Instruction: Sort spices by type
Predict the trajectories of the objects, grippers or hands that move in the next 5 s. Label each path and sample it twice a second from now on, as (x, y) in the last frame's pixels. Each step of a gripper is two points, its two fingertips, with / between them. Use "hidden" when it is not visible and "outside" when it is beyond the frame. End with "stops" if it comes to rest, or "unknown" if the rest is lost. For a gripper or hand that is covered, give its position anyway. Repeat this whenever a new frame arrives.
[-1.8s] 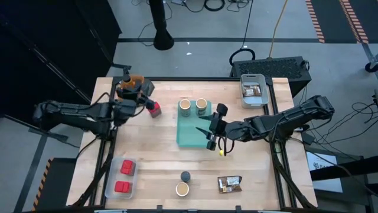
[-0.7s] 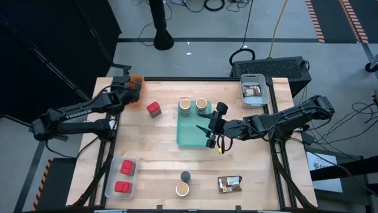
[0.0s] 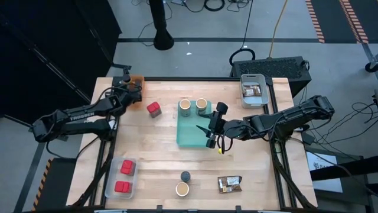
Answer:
robot's left gripper: (125, 89)/(130, 89) (127, 88)/(132, 89) (125, 92)/(131, 92) (127, 88)/(133, 88) (124, 91)/(125, 91) (121, 93)/(121, 93) (125, 95)/(125, 95) (129, 93)/(129, 93) (127, 91)/(127, 91) (137, 93)/(137, 93) (136, 95)/(136, 95)

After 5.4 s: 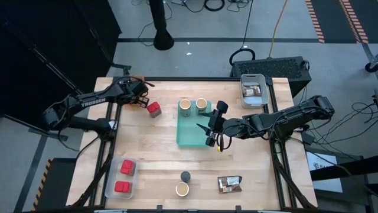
robot's left gripper: (135, 97)/(135, 97) (135, 95)/(135, 95) (147, 104)/(147, 104) (154, 108)/(154, 109) (154, 107)/(157, 110) (149, 103)/(156, 109) (149, 102)/(156, 108) (148, 100)/(155, 107) (150, 102)/(156, 109) (152, 104)/(157, 111) (151, 107)/(155, 113)

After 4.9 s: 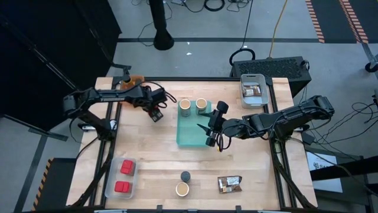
robot's left gripper: (151, 106)/(155, 112) (149, 128)/(155, 133) (123, 153)/(132, 156) (104, 172)/(114, 174) (105, 166)/(114, 169) (107, 161)/(116, 163) (110, 165)/(119, 167) (108, 165)/(122, 168) (119, 161)/(132, 167) (149, 143)/(155, 157) (155, 134)/(161, 148)
robot's right gripper: (197, 123)/(200, 115) (197, 118)/(200, 110) (196, 117)/(198, 109) (196, 118)/(198, 109) (195, 121)/(197, 113) (195, 121)/(197, 113) (195, 121)/(197, 113) (195, 121)/(197, 113) (195, 124)/(196, 115) (198, 149)/(197, 140) (213, 171)/(212, 161)

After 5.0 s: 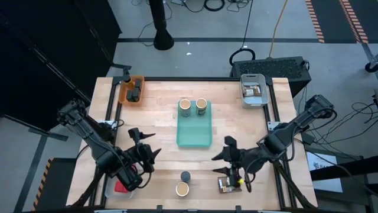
brown spice packet: (230, 184) (230, 184) (230, 184) (229, 183) (229, 182) (235, 147) (242, 112) (248, 84) (250, 89) (252, 93) (253, 93)
robot's left gripper: (155, 134)/(161, 148) (156, 128)/(163, 142) (157, 128)/(164, 141) (157, 128)/(164, 141) (157, 128)/(164, 141) (157, 128)/(164, 141) (157, 127)/(164, 141) (157, 127)/(164, 141) (158, 128)/(165, 142) (164, 141)/(170, 156) (172, 170)/(175, 186)
robot's right gripper: (213, 171)/(212, 161) (241, 187)/(243, 179) (235, 193)/(235, 185) (233, 189)/(234, 182) (233, 184)/(233, 183) (238, 151)/(238, 151) (245, 101)/(245, 101) (255, 84)/(255, 84) (252, 85)/(256, 84) (238, 90)/(242, 87) (222, 122)/(225, 117)

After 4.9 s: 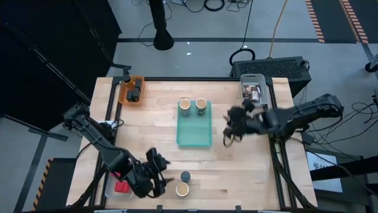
robot's left gripper: (171, 163)/(174, 178) (174, 183)/(176, 199) (179, 182)/(183, 197) (179, 175)/(184, 189) (177, 183)/(181, 198) (168, 176)/(174, 189) (169, 175)/(176, 188) (171, 177)/(179, 187) (168, 177)/(178, 186) (171, 177)/(181, 188) (175, 177)/(184, 189)
robot's right gripper: (224, 115)/(227, 111) (216, 157)/(216, 151) (206, 191)/(206, 190) (190, 195)/(190, 195) (184, 187)/(184, 187) (194, 182)/(194, 182) (206, 168)/(206, 168) (214, 161)/(214, 161) stops

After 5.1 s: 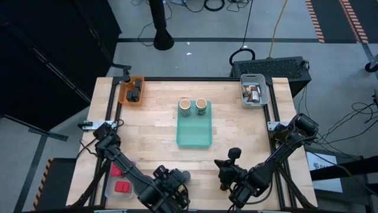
robot's left gripper: (176, 176)/(185, 189) (174, 186)/(184, 198) (172, 180)/(182, 191) (172, 178)/(182, 189) (173, 177)/(183, 188) (173, 177)/(183, 188) (173, 177)/(183, 188) (173, 178)/(182, 189) (174, 179)/(183, 190) (172, 185)/(180, 195) (180, 156)/(186, 168)

